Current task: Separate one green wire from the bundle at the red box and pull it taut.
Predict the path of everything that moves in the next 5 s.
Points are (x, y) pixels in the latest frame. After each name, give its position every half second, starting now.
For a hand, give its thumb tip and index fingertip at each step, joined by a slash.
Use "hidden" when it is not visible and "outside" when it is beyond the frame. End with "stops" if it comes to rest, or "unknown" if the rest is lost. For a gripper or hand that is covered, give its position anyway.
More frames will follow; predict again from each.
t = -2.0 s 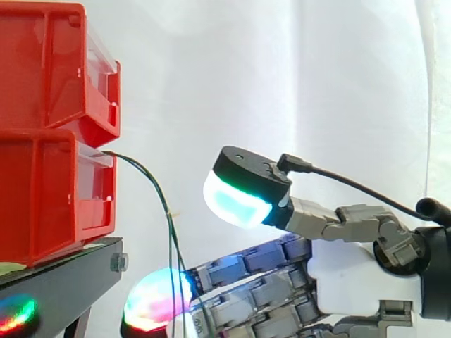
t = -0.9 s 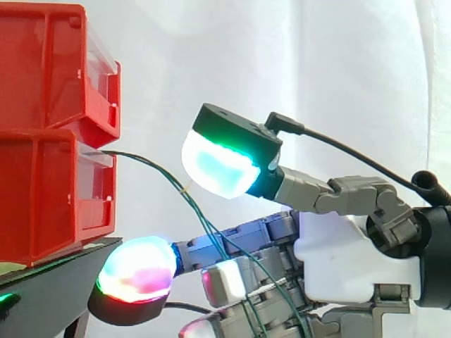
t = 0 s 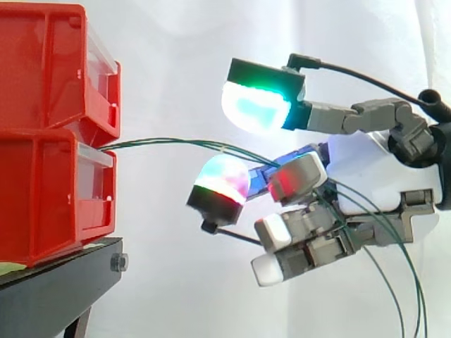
green wire: (305, 173) (314, 134) (325, 117) (317, 123) (314, 128) (311, 134) (309, 139) (316, 125) (335, 118) (333, 120) (325, 126)
green wire: (300, 174) (309, 132) (314, 120) (319, 127) (315, 132) (311, 136) (307, 141) (305, 133) (321, 116) (321, 116) (313, 121)
green wire: (290, 173) (290, 123) (297, 113) (293, 117) (293, 122) (292, 127) (292, 132) (292, 132) (303, 109) (303, 109) (298, 114)
small pale yellow tie: (223, 149) (249, 104) (254, 93) (258, 99) hidden hidden hidden hidden (265, 81) hidden hidden
five-fingered robot hand: (235, 116)/(225, 161) (248, 91)/(254, 112) (251, 80)/(260, 99) (254, 88)/(259, 104) (257, 94)/(260, 108) (260, 100)/(261, 112) (263, 106)/(262, 116) (268, 118)/(257, 108) (251, 51)/(254, 92) (249, 73)/(262, 94) (250, 77)/(263, 99)

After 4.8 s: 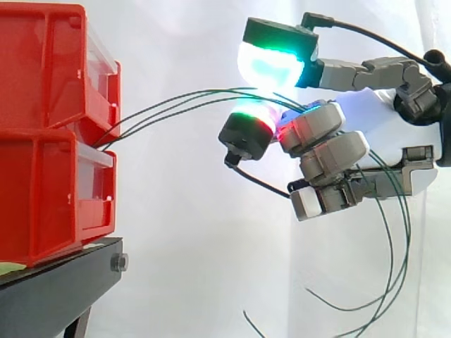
green wire: (325, 123) (325, 132) (324, 133) (320, 138) (319, 139) (320, 135) (321, 134) (321, 134) (321, 136) (321, 139) (318, 143)
green wire: (315, 119) (310, 125) (310, 128) (310, 132) (310, 132) (311, 130) (312, 129) (311, 127) (306, 124) (302, 120) (298, 123)
green wire: (300, 111) (296, 119) (297, 123) (291, 125) (290, 125) (291, 122) (294, 122) (295, 122) (295, 123) (296, 125) (294, 131)
small pale yellow tie: hidden (271, 101) hidden (278, 111) (278, 112) (279, 111) hidden hidden hidden hidden hidden
five-fingered robot hand: (249, 76)/(262, 96) (251, 77)/(265, 104) (253, 94)/(267, 110) (254, 93)/(267, 114) (254, 93)/(266, 115) (256, 94)/(265, 113) (257, 97)/(265, 112) (256, 98)/(265, 112) (253, 96)/(264, 112) (249, 92)/(261, 112) (252, 89)/(260, 118)

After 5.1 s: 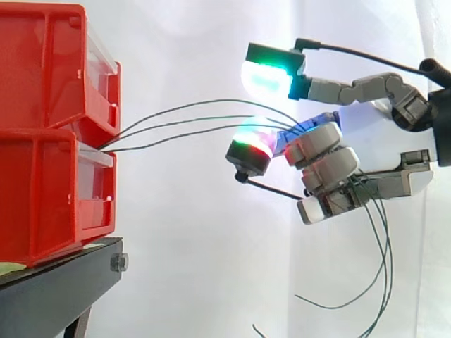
green wire: (317, 144) (292, 148) (300, 141) (308, 133) (310, 130) (302, 132) (295, 134) (302, 130) (304, 126) (304, 118) (300, 115)
green wire: (297, 123) (289, 143) (292, 130) (295, 118) (297, 114) (294, 121) (292, 129) (294, 123) (295, 118) (295, 111) (292, 117)
green wire: (294, 132) (278, 147) (284, 136) (290, 124) (292, 119) (290, 126) (288, 132) (292, 125) (294, 120) (294, 112) (286, 113)
five-fingered robot hand: (252, 90)/(260, 120) (259, 122)/(268, 154) (254, 104)/(262, 136) (249, 86)/(256, 117) (248, 81)/(254, 109) (250, 98)/(257, 118) (252, 114)/(261, 126) (253, 103)/(261, 117) (252, 96)/(261, 115) (249, 91)/(261, 108) (249, 89)/(260, 102)

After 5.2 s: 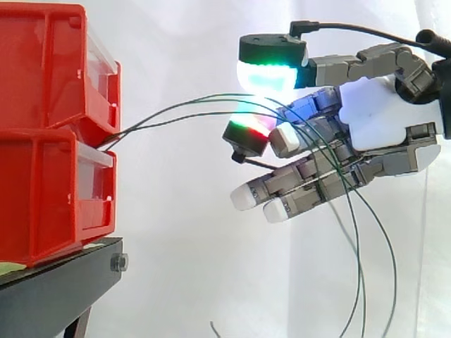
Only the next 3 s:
green wire: (297, 115) (287, 127) (291, 160) (289, 170) stops
green wire: (290, 123) (270, 163) (204, 211) (176, 231) (169, 235) stops
green wire: (280, 116) (200, 210) (194, 222) (169, 234) (163, 236) stops
five-fingered robot hand: (250, 89)/(259, 101) (258, 111)/(264, 122) (270, 151)/(277, 161) (273, 163)/(280, 172) stops

